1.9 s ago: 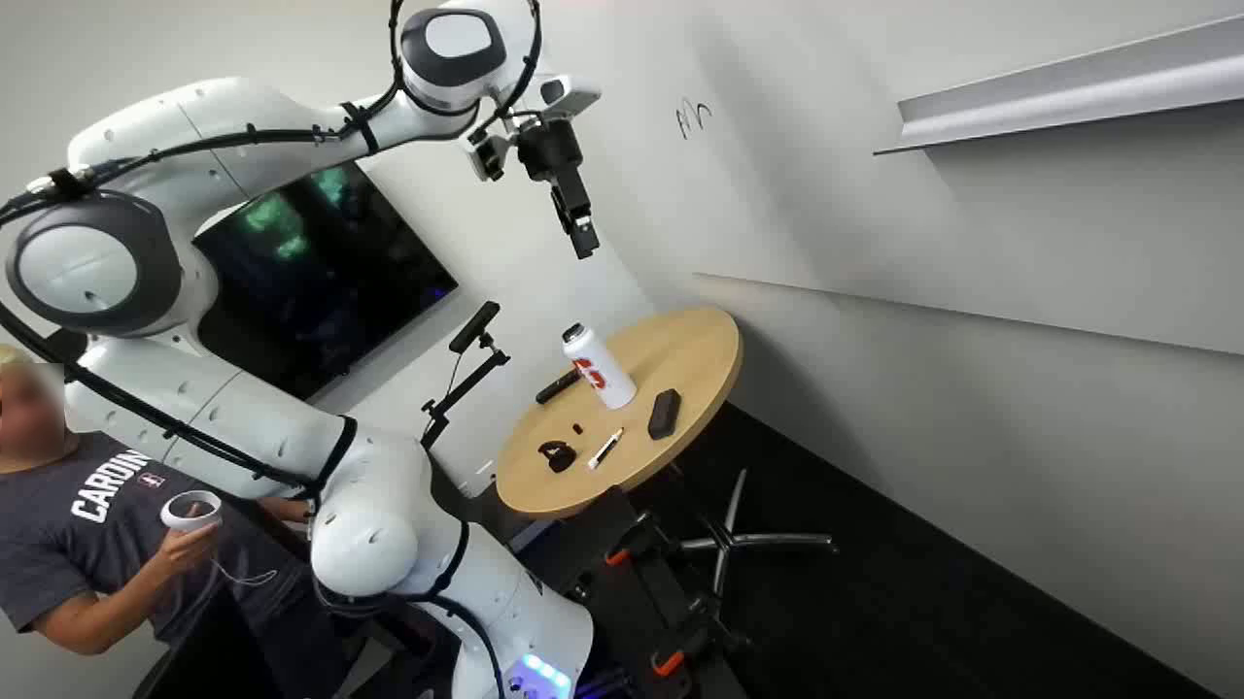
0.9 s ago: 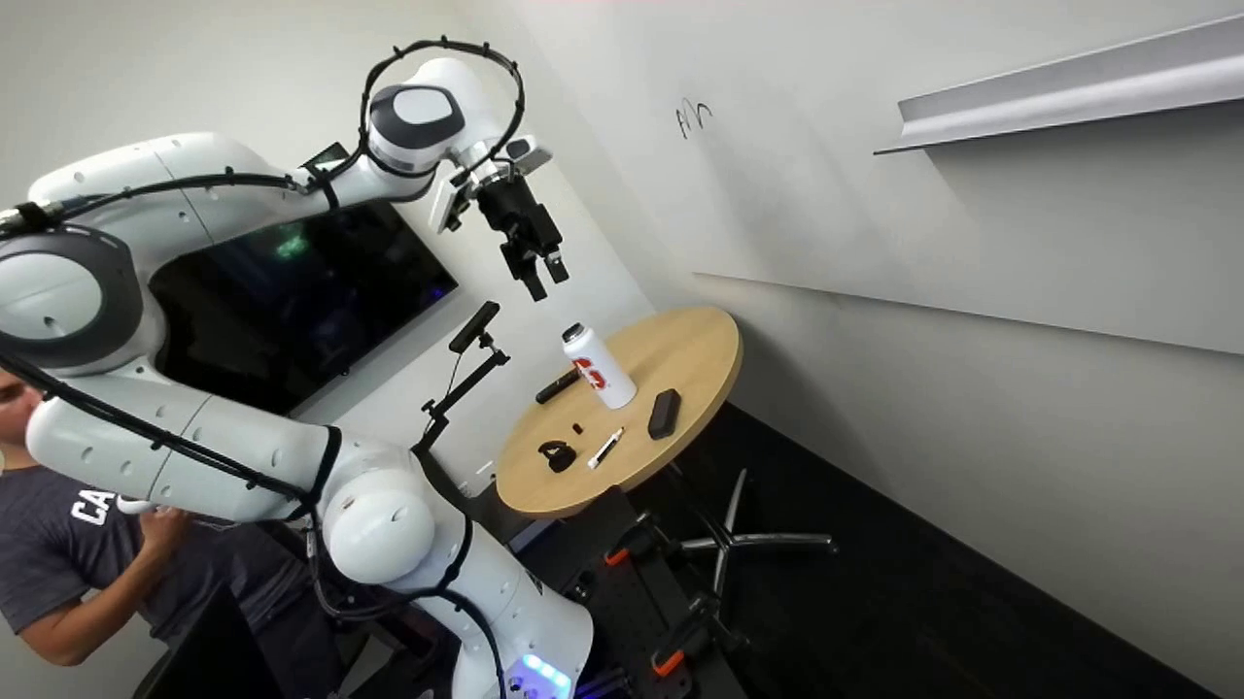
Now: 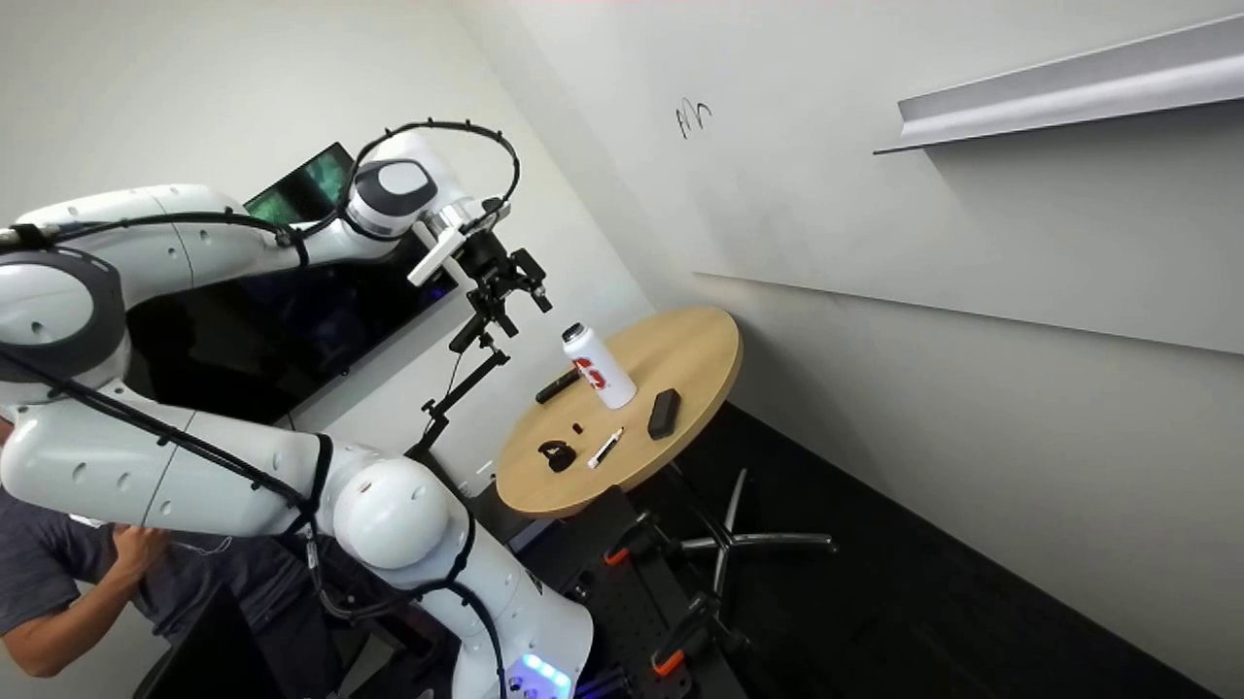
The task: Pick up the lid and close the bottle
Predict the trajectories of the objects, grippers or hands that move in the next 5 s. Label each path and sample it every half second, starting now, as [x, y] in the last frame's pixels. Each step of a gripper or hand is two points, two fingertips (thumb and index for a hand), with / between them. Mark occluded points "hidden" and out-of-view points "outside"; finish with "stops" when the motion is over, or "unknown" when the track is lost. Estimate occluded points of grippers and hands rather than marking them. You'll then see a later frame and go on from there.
black bottle lid: [558, 456] [558, 456] [558, 456] [558, 456] [558, 456] [558, 456] [558, 456] [558, 456] [558, 456] [540, 454] [523, 441]
human hand on the left: [130, 518]/[165, 520] [129, 521]/[162, 518] [128, 524]/[158, 515] [163, 528]/[190, 511] [146, 520]/[177, 507] [140, 518]/[172, 509] [137, 517]/[168, 512] [129, 522]/[160, 518] [122, 515]/[149, 512] [50, 474]/[76, 473] [63, 496]/[90, 496]
gripper: [549, 311]/[517, 334] [521, 364]/[490, 390] [523, 366]/[492, 394] [515, 390]/[490, 422] [530, 408]/[510, 440] [536, 412]/[516, 441] [550, 416]/[528, 445] [557, 430]/[537, 455] [553, 441]/[546, 450] [541, 444]/[536, 450] [502, 415]/[496, 421]

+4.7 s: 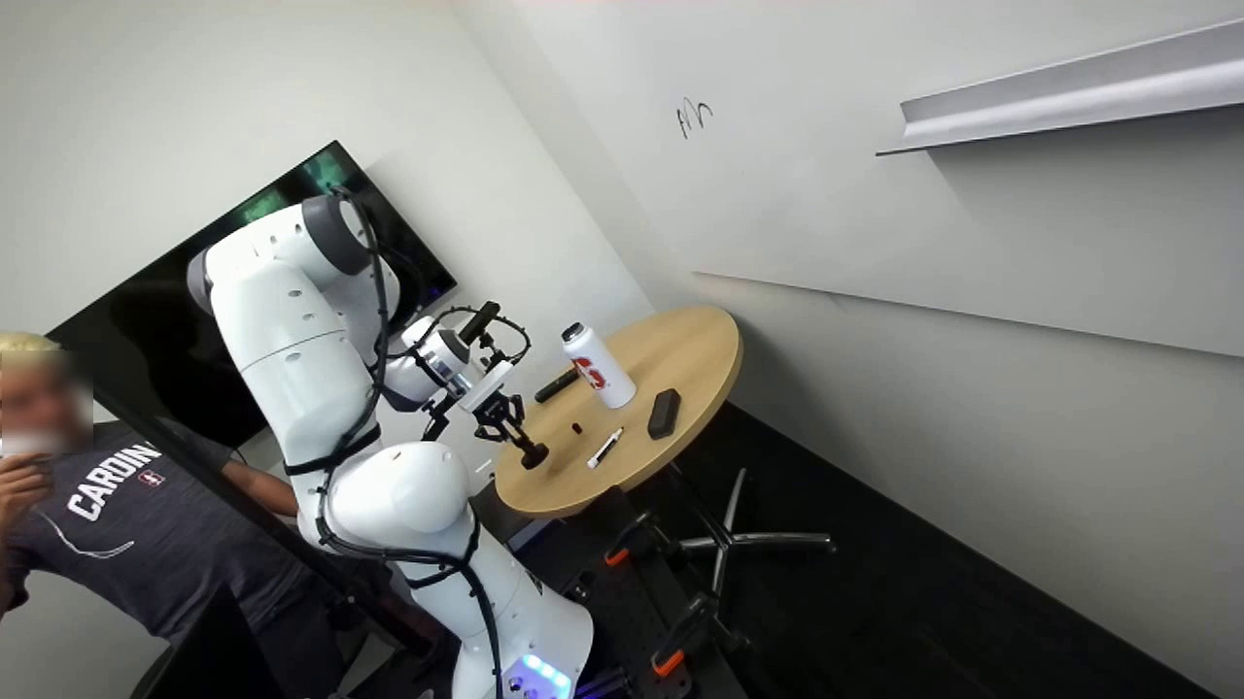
black bottle lid: [533, 452] [518, 436] [503, 417] [487, 380] [486, 335] [499, 330] [516, 323] [533, 316] [545, 313] [555, 314] [561, 318]
human hand on the left: [18, 456]/[45, 456] [86, 516]/[113, 516] [147, 558]/[175, 558] [170, 503]/[200, 502] [228, 495]/[256, 495] [139, 538]/[168, 532] [159, 546]/[187, 539] [177, 554]/[205, 546] [186, 563]/[213, 556] [192, 571]/[219, 565] [193, 576]/[220, 570]
gripper: [526, 439]/[521, 445] [497, 408]/[492, 414] [498, 408]/[493, 414] [472, 366]/[466, 372] [479, 320]/[475, 326] [490, 318]/[486, 323] [512, 307]/[507, 312] [527, 303]/[523, 308] [539, 300]/[535, 305] [550, 301]/[545, 306] [554, 306]/[550, 311]

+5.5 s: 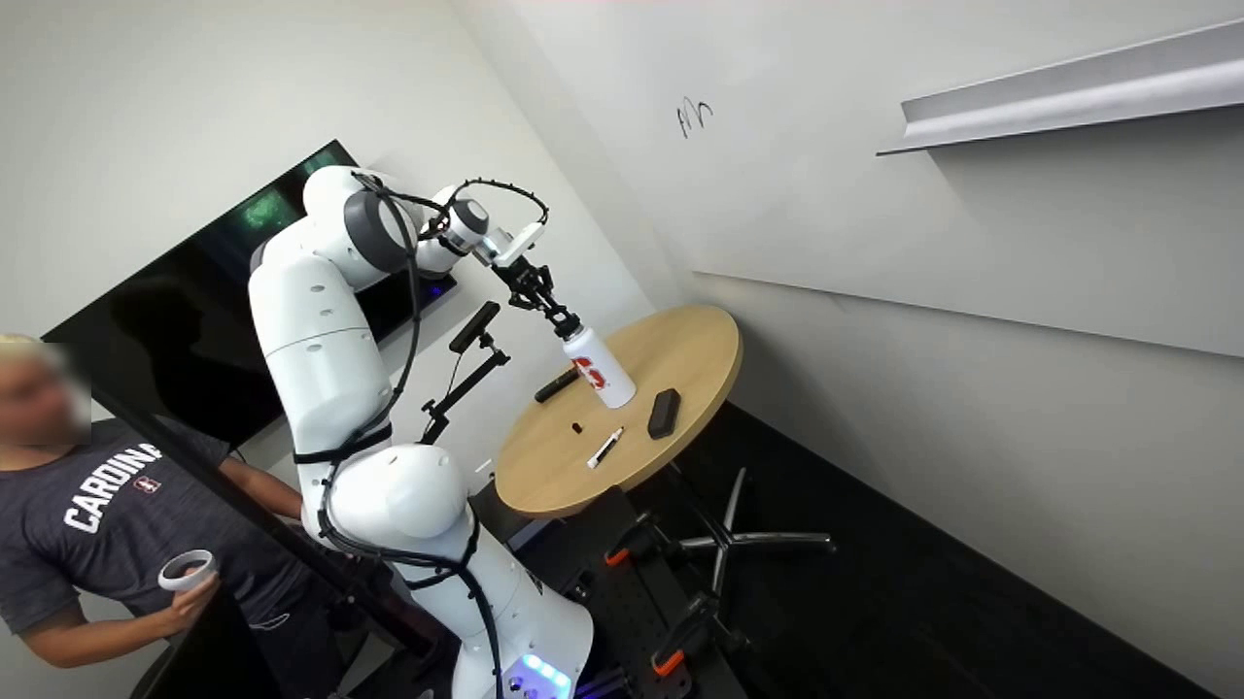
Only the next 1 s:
human hand on the left: [189, 581]/[218, 575] [186, 580]/[215, 574] [146, 567]/[177, 559]

